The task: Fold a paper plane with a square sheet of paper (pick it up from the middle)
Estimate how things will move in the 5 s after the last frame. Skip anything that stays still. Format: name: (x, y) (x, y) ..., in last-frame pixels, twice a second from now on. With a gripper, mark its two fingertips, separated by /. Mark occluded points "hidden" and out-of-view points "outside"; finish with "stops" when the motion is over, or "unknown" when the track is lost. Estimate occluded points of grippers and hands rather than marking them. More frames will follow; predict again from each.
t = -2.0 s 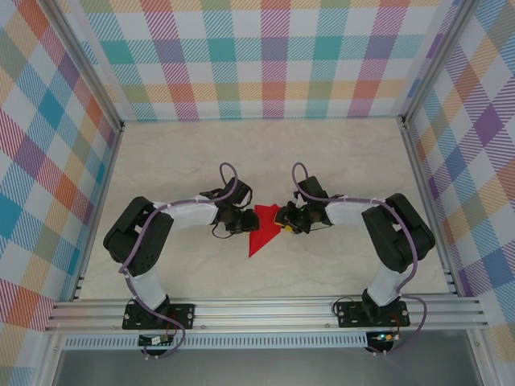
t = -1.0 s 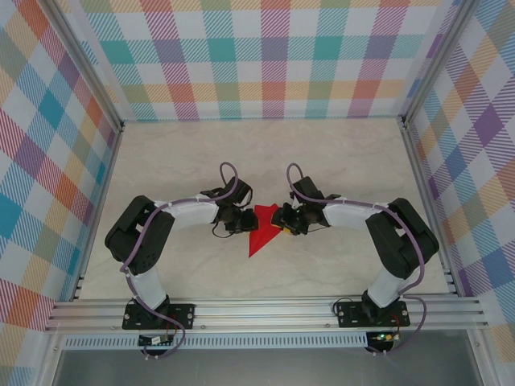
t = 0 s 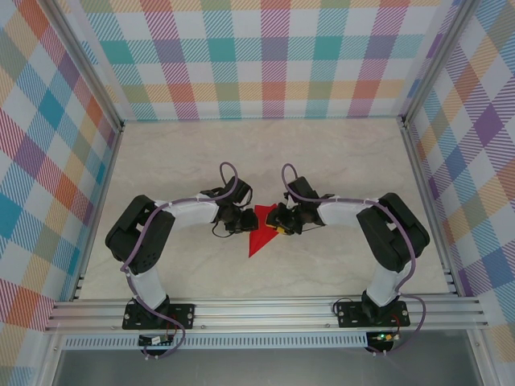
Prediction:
red folded paper: (263, 224) (263, 224) (263, 224) (262, 223) (262, 223) (262, 224) (262, 220) (281, 211) (300, 218) stops
robot's left gripper: (252, 230)/(256, 229) (252, 229)/(256, 229) (252, 230)/(256, 229) (252, 229)/(256, 229) (251, 229)/(255, 228) (252, 229)/(256, 227) (243, 224)/(249, 222) (220, 217)/(229, 214) (198, 222)/(213, 216) (198, 229)/(213, 223) (200, 230)/(216, 224)
robot's right gripper: (268, 224)/(274, 228) (274, 224)/(282, 228) (272, 226)/(279, 230) (262, 221)/(271, 226) (260, 218)/(269, 225) (260, 220)/(265, 224) (261, 218)/(261, 218) (279, 210)/(280, 210) (299, 214)/(300, 214) stops

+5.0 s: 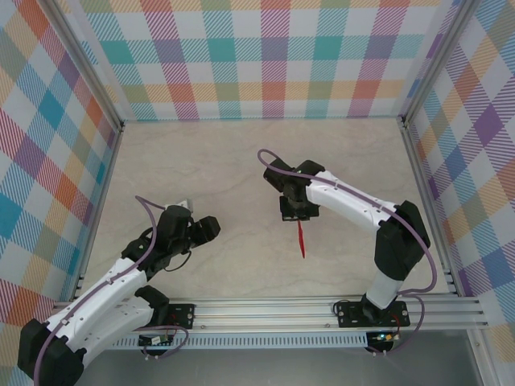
red folded paper: (299, 220) (288, 225) (277, 230) (266, 236) (266, 236) (267, 236) (268, 236) (268, 236) (269, 234) stops
robot's left gripper: (200, 230)/(216, 224) (195, 235)/(211, 229) (185, 233)/(202, 226) (198, 233)/(216, 227) (222, 229)/(239, 223) (232, 230)/(248, 224) (246, 233)/(261, 228) (255, 234)/(266, 231) (262, 232)/(263, 232) (261, 230)/(261, 230) (260, 229)/(260, 229)
robot's right gripper: (298, 217)/(299, 217) (288, 226)/(289, 225) (258, 237)/(268, 235) (263, 229)/(275, 228) (267, 238)/(270, 239) (277, 246)/(279, 247) (277, 247)/(279, 247) (277, 246)/(280, 247) (279, 243)/(283, 244) (280, 238)/(289, 236) (266, 256)/(274, 248)

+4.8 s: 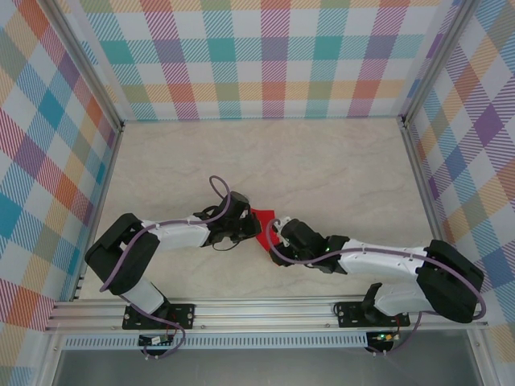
robot's right gripper: (273, 251)/(281, 245) (263, 259)/(272, 249) (264, 256)/(271, 248) (265, 253)/(271, 246) (264, 252)/(272, 244) (262, 249)/(269, 242) (263, 249)/(270, 241) (262, 245)/(270, 238) (264, 246)/(272, 238) stops

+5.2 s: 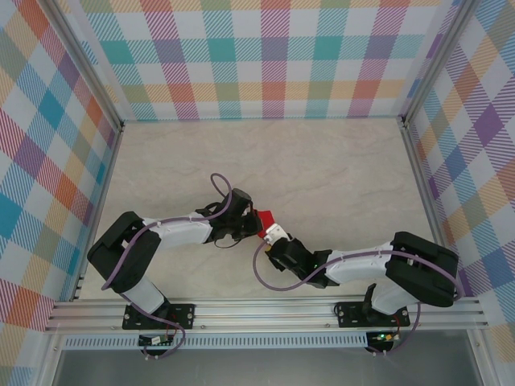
robot's left gripper: (261, 228)/(261, 228) (261, 228)/(261, 228) (261, 228)/(261, 228) (261, 228)/(261, 227) (259, 226)/(264, 224) (245, 223)/(259, 218) (230, 221)/(246, 215) (234, 228)/(250, 222) (238, 229)/(253, 223) (249, 229)/(256, 227) (259, 229)/(265, 227)
robot's right gripper: (270, 247)/(279, 240) (269, 248)/(277, 241) (270, 246)/(274, 242) (271, 246)/(273, 243) (271, 245)/(273, 243) (271, 245)/(273, 243) (275, 243)/(277, 241) (272, 244)/(274, 243) (269, 248)/(271, 247) stops

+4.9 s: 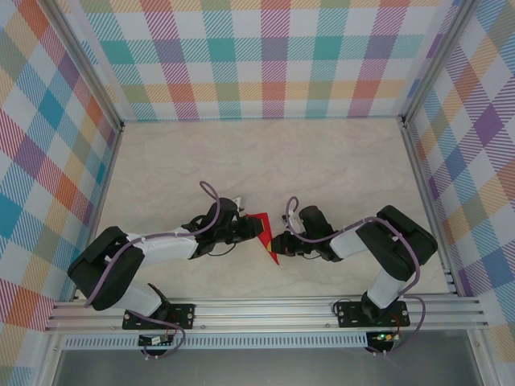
robot's left gripper: (257, 229)/(263, 227) (264, 231)/(269, 229) (264, 233)/(269, 231) stops
robot's right gripper: (268, 248)/(268, 249) (267, 248)/(268, 248) (267, 248)/(268, 248) (268, 246)/(271, 247) (273, 249)/(274, 250) (275, 251)/(278, 251) (277, 253)/(279, 254) (277, 254)/(280, 254) (277, 250)/(280, 251) (268, 256)/(270, 256) (273, 258)/(275, 259)

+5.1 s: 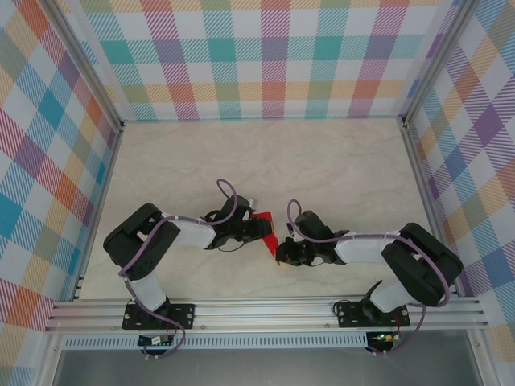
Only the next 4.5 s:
robot's right gripper: (275, 259)/(277, 259) (272, 250)/(274, 251) (272, 257)/(275, 258) (276, 260)/(278, 260) (282, 263)/(284, 264) (272, 258)/(273, 258) (276, 265)/(277, 265) (272, 250)/(274, 250) stops

